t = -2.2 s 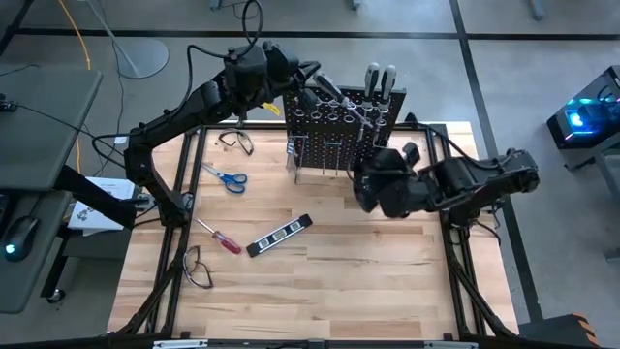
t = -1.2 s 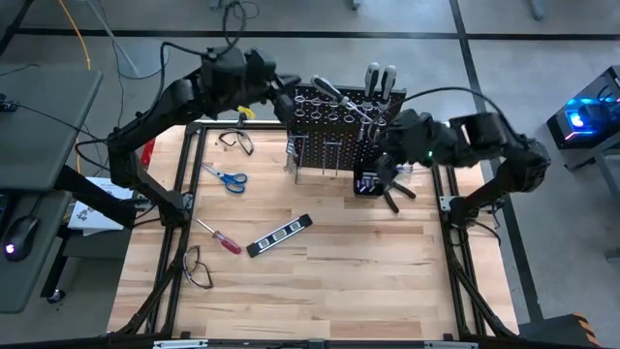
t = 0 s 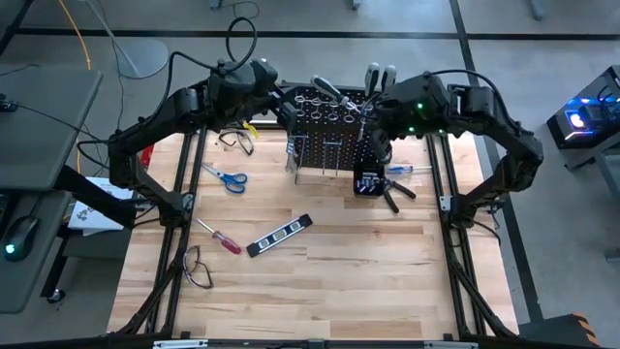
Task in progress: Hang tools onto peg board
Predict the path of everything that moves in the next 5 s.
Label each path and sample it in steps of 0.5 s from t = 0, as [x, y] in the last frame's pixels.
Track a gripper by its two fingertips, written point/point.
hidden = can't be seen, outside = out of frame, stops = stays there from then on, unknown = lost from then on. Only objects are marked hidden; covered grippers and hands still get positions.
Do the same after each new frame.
robot's left gripper: [294, 85]/[294, 85] [292, 82]/[292, 82] [292, 82]/[292, 82] [290, 79]/[290, 79] [287, 67]/[288, 68] [297, 49]/[302, 66] [308, 55]/[308, 72] [314, 64]/[314, 77] stops
robot's right gripper: [364, 127]/[364, 127] [380, 130]/[380, 130] [379, 131]/[379, 131] [373, 128]/[373, 128] [366, 124]/[366, 124] [366, 124]/[366, 124] [364, 122]/[364, 122] [357, 119]/[357, 119] [358, 127]/[358, 127] [354, 129]/[354, 129] [361, 120]/[361, 120]

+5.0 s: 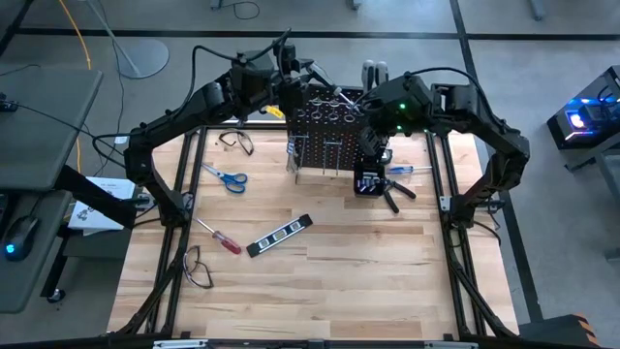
grey and black screwdriver: [337, 90] [342, 94] [346, 97] [345, 96] [344, 99] [344, 99] [344, 100] [343, 100] [343, 101] [341, 102] [335, 108]
robot's left gripper: [315, 67]/[315, 79] [323, 74]/[323, 86] [326, 80]/[325, 85] [319, 70]/[319, 70] [314, 66]/[314, 66] [293, 65]/[293, 65] [296, 115]/[296, 115] [297, 133]/[297, 133] [296, 142]/[296, 142] [295, 137]/[295, 137] [308, 112]/[308, 115]
robot's right gripper: [361, 120]/[361, 120] [360, 117]/[360, 117] [359, 116]/[359, 116] [350, 114]/[350, 114] [346, 117]/[346, 117] [364, 135]/[366, 129] [370, 134]/[377, 117] [374, 128]/[379, 119] [372, 126]/[376, 119] [375, 126]/[375, 125] [369, 130]/[369, 129]

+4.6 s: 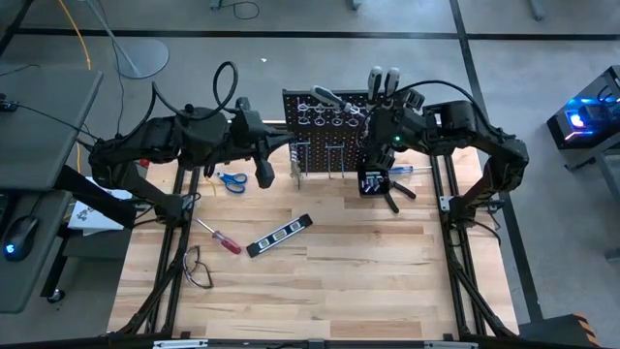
grey and black screwdriver: [341, 104] [333, 109] [321, 111] [319, 111] [317, 112] [313, 112] [303, 107] [298, 106] stops
black pegboard with hooks: [343, 133] [336, 138] [324, 141] [322, 141] [320, 142] [318, 143] [316, 145] stops
robot's left gripper: [293, 132]/[293, 132] [310, 105]/[312, 111] [302, 87]/[309, 104] [271, 90]/[279, 104] [277, 116]/[277, 116] [281, 119]/[281, 119] [284, 126]/[284, 126] [287, 116]/[287, 117] [264, 114]/[275, 127] [268, 106]/[275, 112] [272, 99]/[276, 98]
robot's right gripper: [375, 127]/[375, 126] [369, 130]/[369, 130] [356, 129]/[356, 129] [352, 135]/[352, 135] [352, 135]/[352, 135] [346, 136]/[346, 136] [328, 135]/[328, 135] stops

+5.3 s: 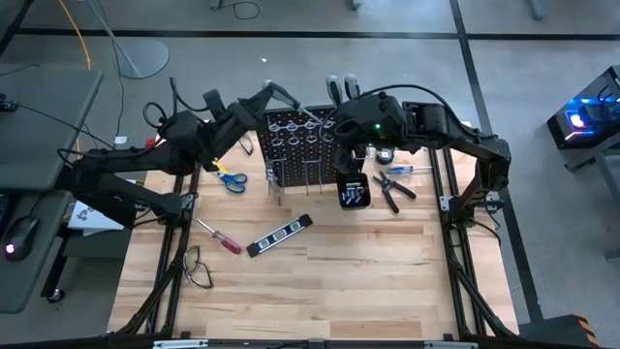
grey and black screwdriver: [296, 105] [296, 100] [296, 101] [294, 101] [295, 99] [296, 100] [297, 103] [298, 106] [299, 103] [287, 115] [282, 120]
black pegboard with hooks: [314, 146] [314, 143] [313, 143] [312, 143] [312, 143] [313, 144] [315, 146] [317, 147] [317, 147] [304, 156] [299, 159]
robot's left gripper: [270, 88]/[272, 84] [282, 90]/[283, 86] [279, 85]/[280, 82] [277, 84]/[279, 82] [273, 79]/[273, 79] [271, 81]/[272, 81] [277, 86]/[281, 88] [283, 93]/[287, 95] [282, 84]/[285, 87] [285, 85]/[292, 94] [283, 86]/[285, 90]
robot's right gripper: [326, 131]/[326, 131] [324, 130]/[324, 130] [321, 137]/[321, 137] [320, 137]/[320, 137] [319, 138]/[320, 137] [323, 138]/[324, 138] [328, 137]/[328, 137] [328, 137]/[328, 137] [328, 135]/[328, 135] [317, 148]/[317, 148] [318, 147]/[319, 145]

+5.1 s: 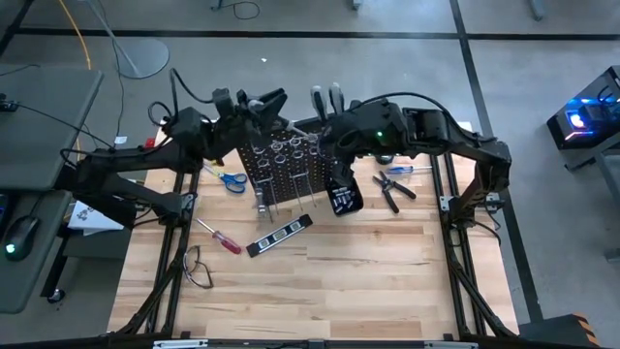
grey and black screwdriver: [282, 120] [278, 119] [269, 118] [261, 119] [260, 137] [266, 164] [273, 191] [276, 203] [277, 204] [295, 202] [320, 143]
robot's left gripper: [283, 87]/[285, 91] [280, 86]/[281, 89] [266, 84]/[266, 87] [254, 79]/[254, 82] [261, 109]/[259, 115] [277, 194]/[273, 202] [284, 192]/[283, 200] [290, 194]/[289, 202] [289, 191]/[289, 199] [281, 173]/[281, 188] [254, 140]/[259, 159]
robot's right gripper: [318, 148]/[319, 145] [322, 149]/[325, 139] [329, 147]/[332, 137] [330, 150]/[333, 140] [336, 155]/[337, 144] [315, 219]/[313, 208] [276, 231]/[277, 215] [267, 223]/[270, 207] [267, 218]/[269, 209] [278, 214]/[279, 209] [309, 127]/[312, 123]

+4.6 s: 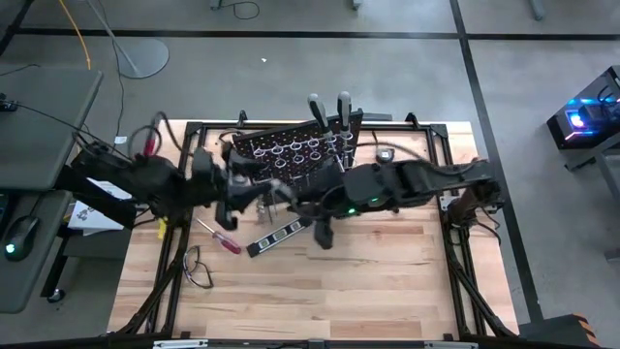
grey and black screwdriver: [300, 201] [325, 128] [322, 114] [313, 118] [311, 135] stops
robot's left gripper: [272, 161]/[272, 180] [254, 139]/[259, 158] [248, 136]/[252, 154] [246, 134]/[251, 153] [246, 134]/[250, 153] [239, 145]/[242, 164] [246, 185]/[249, 200] [235, 223]/[242, 236] [227, 235]/[227, 252] [232, 242]/[227, 257] [237, 239]/[231, 253]
robot's right gripper: [288, 208]/[289, 203] [313, 114]/[317, 110] [303, 106]/[306, 102] [305, 113]/[309, 110] [302, 123]/[315, 115] [321, 134]/[335, 121] [340, 193]/[349, 177] [361, 219]/[370, 203] [355, 244]/[363, 229] [357, 250]/[366, 236] [358, 252]/[368, 238]

